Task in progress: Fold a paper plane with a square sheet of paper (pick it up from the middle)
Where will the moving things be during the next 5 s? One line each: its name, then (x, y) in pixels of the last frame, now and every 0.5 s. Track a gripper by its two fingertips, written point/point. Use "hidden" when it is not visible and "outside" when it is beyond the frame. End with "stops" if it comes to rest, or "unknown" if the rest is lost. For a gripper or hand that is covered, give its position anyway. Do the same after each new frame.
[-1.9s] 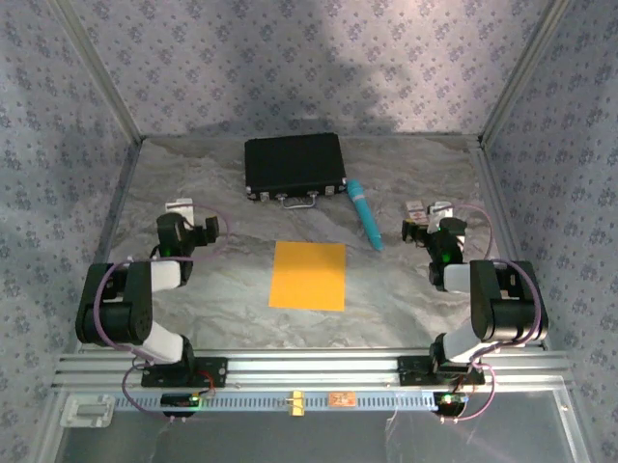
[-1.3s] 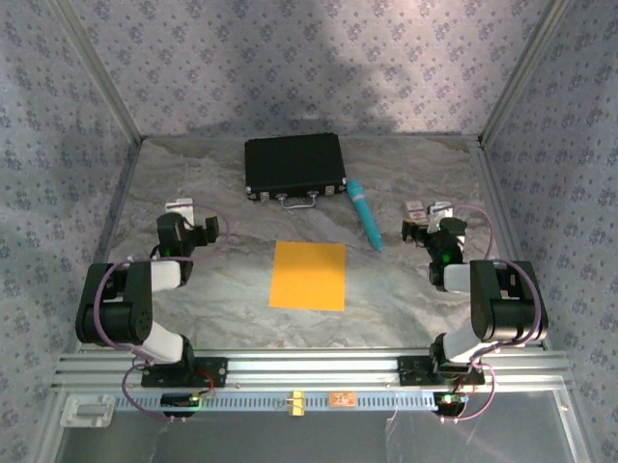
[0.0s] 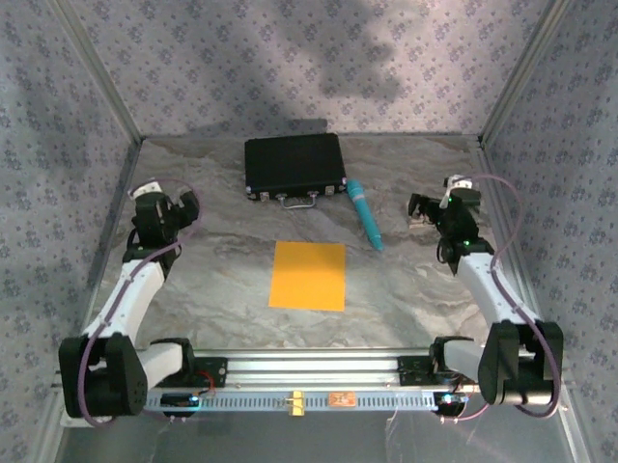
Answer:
orange square paper sheet: (308, 276) (308, 276) (308, 276) (306, 275) (295, 273) stops
robot's left gripper: (154, 213)/(187, 198) (239, 247)/(269, 241) (293, 264)/(325, 269) (283, 269)/(315, 271) (271, 266)/(303, 270) (279, 262)/(312, 262) (275, 272)/(307, 272) (276, 268)/(308, 268) stops
robot's right gripper: (418, 198)/(452, 205) (383, 234)/(410, 247) (380, 245)/(407, 258) (379, 246)/(406, 260) (376, 247)/(403, 260) (370, 251)/(398, 262) stops

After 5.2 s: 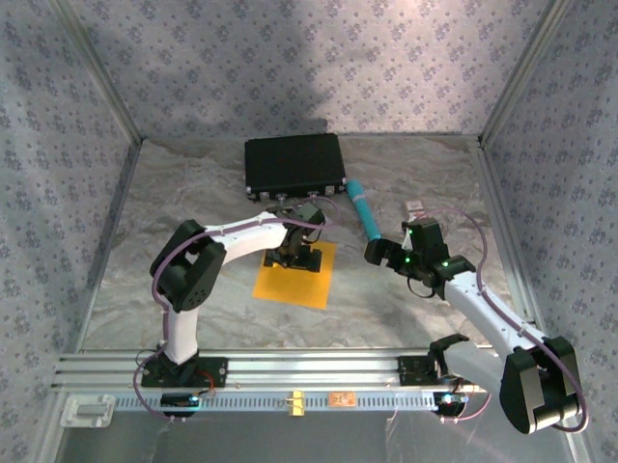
orange square paper sheet: (295, 271) (295, 271) (295, 271) (296, 271) (296, 272) (296, 271) (301, 269) (308, 270) (318, 271) (327, 269) (328, 267)
robot's left gripper: (279, 265)/(311, 269) (278, 267)/(310, 271) (279, 267)/(310, 271) (280, 267)/(311, 272) (285, 268)/(306, 271) (287, 269)/(301, 270) (290, 264)/(304, 264) (299, 264)/(312, 261) (308, 271)/(320, 265) (315, 271)/(326, 264) (315, 268)/(325, 262)
robot's right gripper: (369, 252)/(397, 263) (368, 252)/(397, 263) (368, 252)/(397, 263) (368, 252)/(397, 262) (369, 252)/(398, 262) (375, 251)/(405, 262) (379, 248)/(409, 261) (380, 245)/(409, 258) (380, 239)/(408, 251) (372, 242)/(398, 252) (371, 242)/(396, 253)

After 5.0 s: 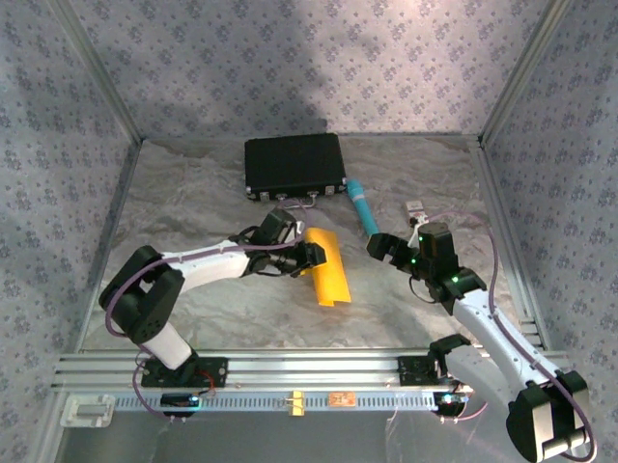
orange square paper sheet: (328, 267) (326, 274) (329, 275) (325, 276) (320, 277) stops
robot's left gripper: (315, 268)/(326, 262) (316, 276)/(326, 271) (312, 277)/(325, 272) (298, 273)/(316, 270) stops
robot's right gripper: (371, 242)/(396, 253) (365, 245)/(390, 255) (360, 249)/(383, 257) (353, 251)/(375, 258) (347, 262)/(358, 266) (343, 265)/(350, 268) (332, 270)/(333, 271) (328, 275)/(328, 276) stops

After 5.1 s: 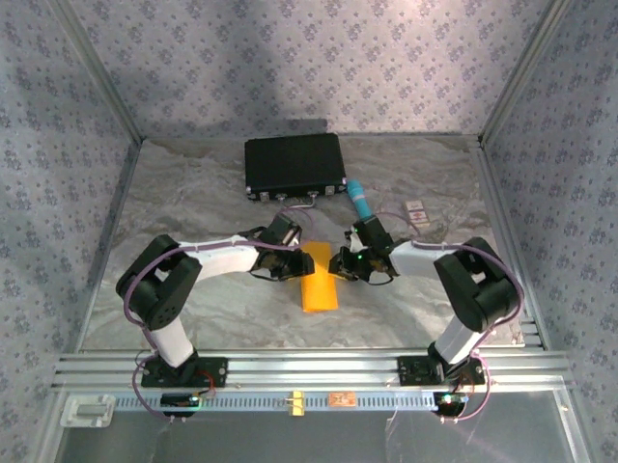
robot's right gripper: (329, 272)/(331, 273) (358, 255)/(363, 257) (359, 257)/(364, 259) (354, 263)/(359, 265) (348, 264)/(351, 266) (348, 264)/(351, 266) (347, 265)/(351, 266) (343, 266)/(347, 267) (330, 270)/(330, 270) (324, 272)/(324, 273) (331, 272)/(331, 272)

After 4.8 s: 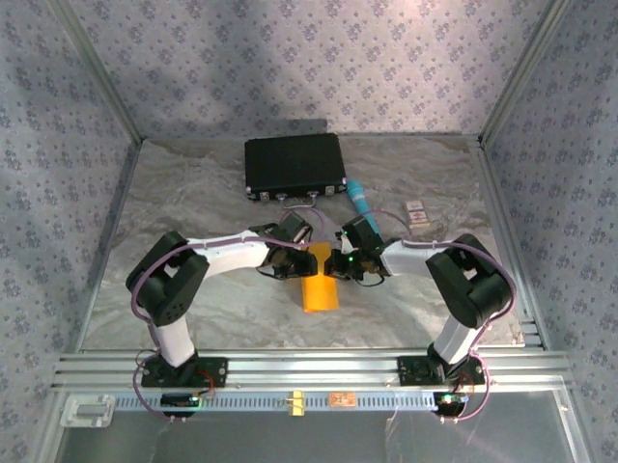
robot's left gripper: (298, 275)/(312, 273) (302, 246)/(307, 245) (321, 263)/(321, 263) (315, 272)/(316, 271) (312, 272)/(312, 272) (313, 262)/(313, 262) (314, 257)/(314, 257) (313, 255)/(313, 255) (315, 245)/(315, 245) stops

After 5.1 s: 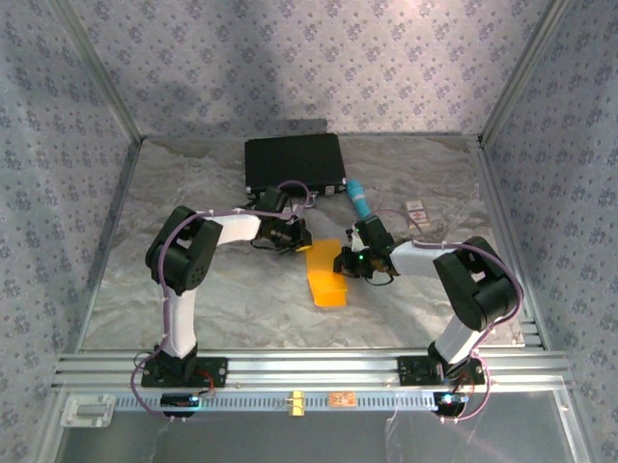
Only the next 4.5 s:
robot's left gripper: (310, 246)/(310, 246) (306, 241)/(306, 241) (300, 233)/(300, 233) (320, 272)/(320, 272) (314, 280)/(314, 280) (313, 279)/(313, 279) (316, 288)/(317, 288) (314, 287)/(314, 287) (316, 295)/(316, 295) (315, 298)/(315, 298)

